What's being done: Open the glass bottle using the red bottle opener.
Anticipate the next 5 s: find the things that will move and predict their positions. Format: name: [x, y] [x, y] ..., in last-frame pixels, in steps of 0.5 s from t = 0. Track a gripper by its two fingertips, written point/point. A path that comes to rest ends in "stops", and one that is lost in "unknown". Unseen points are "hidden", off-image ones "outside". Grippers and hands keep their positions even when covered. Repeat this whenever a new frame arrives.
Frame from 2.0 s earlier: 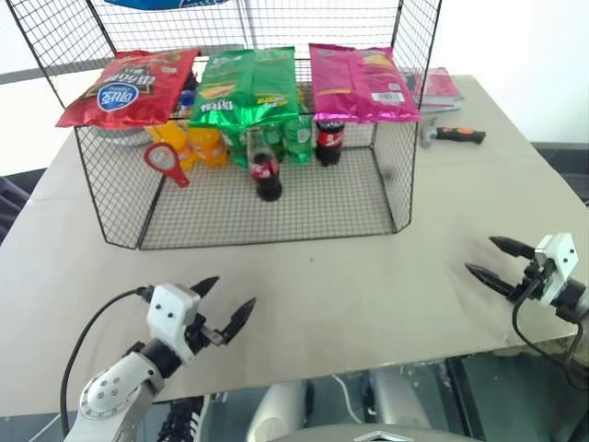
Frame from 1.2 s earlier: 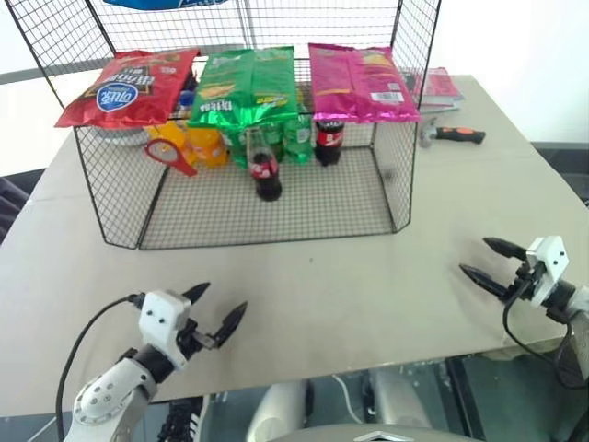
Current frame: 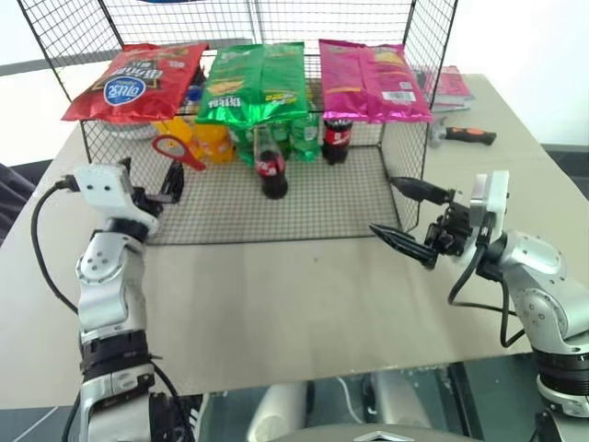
red bottle opener: [176, 151] [168, 155] [167, 144] [194, 157] [255, 167] [310, 213] [325, 224] [332, 233] [396, 177] [393, 168] [390, 159]
left gripper: [129, 157]/[178, 159] [156, 145]/[176, 146] [160, 142]/[171, 140] [191, 155]/[198, 148] [251, 162]/[257, 156] [313, 212]/[318, 207] [330, 220]/[335, 216] [321, 205]/[327, 199] [263, 180]/[298, 192] [262, 168]/[297, 175] [262, 157]/[296, 158]
right gripper: [389, 180]/[369, 226] [387, 179]/[367, 224] [387, 181]/[364, 226] [383, 180]/[361, 226] [368, 213]/[348, 251] [328, 244]/[316, 277] [321, 257]/[318, 264] [331, 265]/[328, 272] [384, 203]/[379, 208] [384, 188]/[378, 193] [385, 172]/[377, 177]

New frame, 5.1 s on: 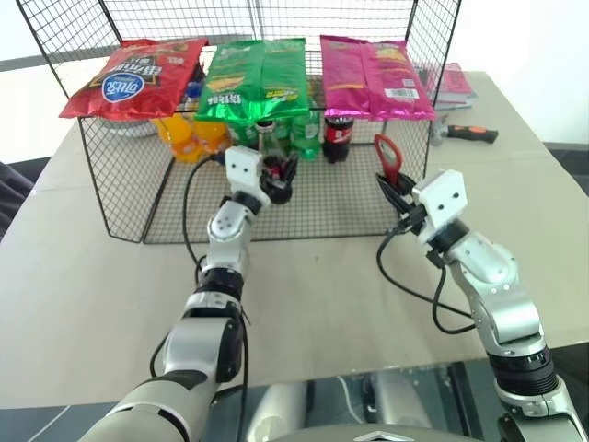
red bottle opener: [389, 157] [387, 156] [391, 153] [386, 153] [381, 156] [378, 159] [366, 168] [318, 203] [307, 203] [299, 203] [304, 200]
glass cola bottle: [274, 163] [277, 162] [292, 212] [298, 230] [302, 233] [302, 237] stops
red bottle cap: [265, 122] [267, 122] [283, 171] [294, 191] [301, 195] [300, 201] [302, 208] stops
left gripper: [261, 155]/[296, 155] [267, 153]/[299, 153] [286, 198]/[323, 209] [296, 203]/[333, 224] [304, 193]/[342, 224] [307, 192]/[341, 224] [310, 196]/[330, 215] [309, 197]/[330, 215] [303, 198]/[326, 212] stops
right gripper: [385, 169]/[376, 174] [384, 168]/[375, 172] [388, 165]/[380, 169] [383, 166]/[375, 169] [378, 169]/[370, 173] [376, 171]/[367, 176] [366, 178]/[359, 182] [328, 201]/[325, 209] [320, 195]/[317, 203] [315, 190]/[311, 198] [319, 189]/[315, 198]

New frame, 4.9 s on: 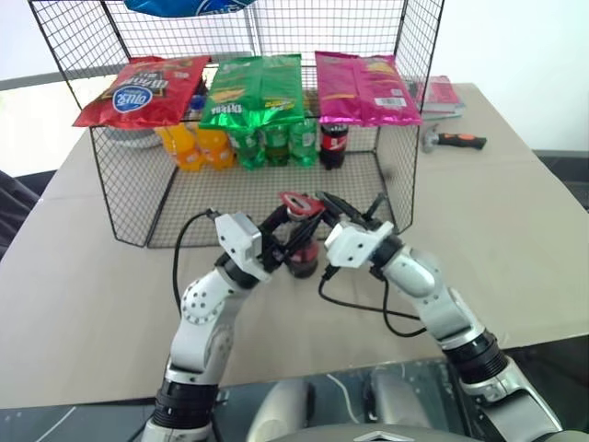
red bottle opener: [301, 203] [318, 186] [321, 183] [322, 184] [322, 186] [323, 187] [323, 186] [328, 184] [333, 182] [337, 180] [327, 189]
glass cola bottle: [302, 241] [300, 241] [299, 244] [298, 242] [296, 239] [288, 230] [292, 235] [293, 237] [294, 239] stops
red bottle cap: [298, 208] [297, 210] [294, 215] [294, 211] [291, 206] [271, 183] [280, 194] [283, 199] [286, 204] [289, 207] [288, 209]
left gripper: [300, 198]/[325, 211] [307, 195]/[323, 212] [310, 203]/[322, 221] [310, 200]/[321, 218] [306, 196]/[318, 214] [281, 192]/[311, 226] [285, 196]/[315, 231] [289, 196]/[317, 233] [293, 195]/[319, 235] [297, 197]/[319, 235] [296, 200]/[317, 232]
right gripper: [317, 192]/[313, 200] [329, 180]/[324, 189] [331, 178]/[327, 187] [331, 179]/[327, 188] [330, 180]/[327, 190] [330, 181]/[327, 191] [330, 181]/[327, 191] [336, 180]/[331, 189] [341, 178]/[336, 187] [345, 177]/[340, 186] [337, 182]/[332, 191]

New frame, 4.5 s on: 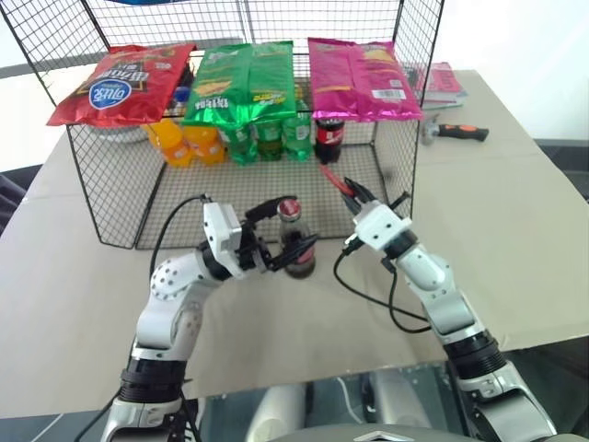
red bottle opener: [337, 180] [327, 189] [318, 198] [303, 209] [296, 210] [294, 209] [300, 203] [305, 190] [311, 175] [315, 164] [318, 167]
left gripper: [297, 197]/[319, 235] [296, 200]/[317, 232] [295, 204]/[314, 230] [294, 206]/[311, 227] [292, 206]/[309, 227] [290, 205]/[308, 226] [294, 203]/[312, 223] [296, 202]/[315, 221] [298, 200]/[316, 220] [298, 198]/[316, 218] [292, 199]/[316, 225]
right gripper: [345, 177]/[340, 186] [337, 182]/[332, 191] [329, 187]/[324, 197] [318, 194]/[315, 204] [312, 193]/[309, 204] [311, 193]/[308, 203] [316, 182]/[314, 192] [320, 162]/[319, 171] [325, 138]/[324, 148] [328, 127]/[328, 136] [337, 137]/[334, 147]

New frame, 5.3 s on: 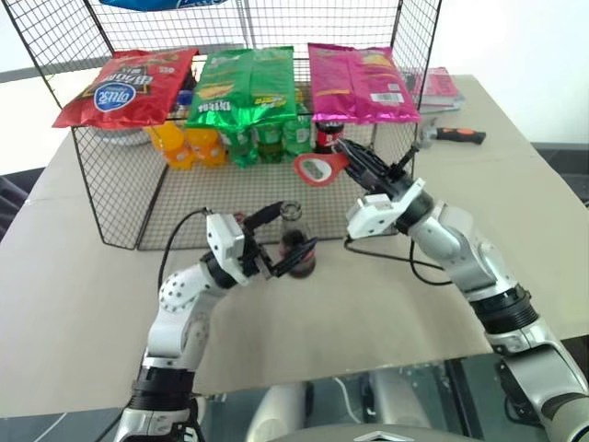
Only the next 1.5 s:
red bottle opener: [319, 168] [353, 192] [356, 237] [368, 244]
left gripper: [284, 203]/[318, 239] [266, 233]/[294, 271] [244, 259]/[271, 289] [231, 270]/[260, 298]
right gripper: [338, 139]/[335, 148] [355, 194]/[349, 201] [351, 258]/[337, 273] [406, 233]/[385, 270]

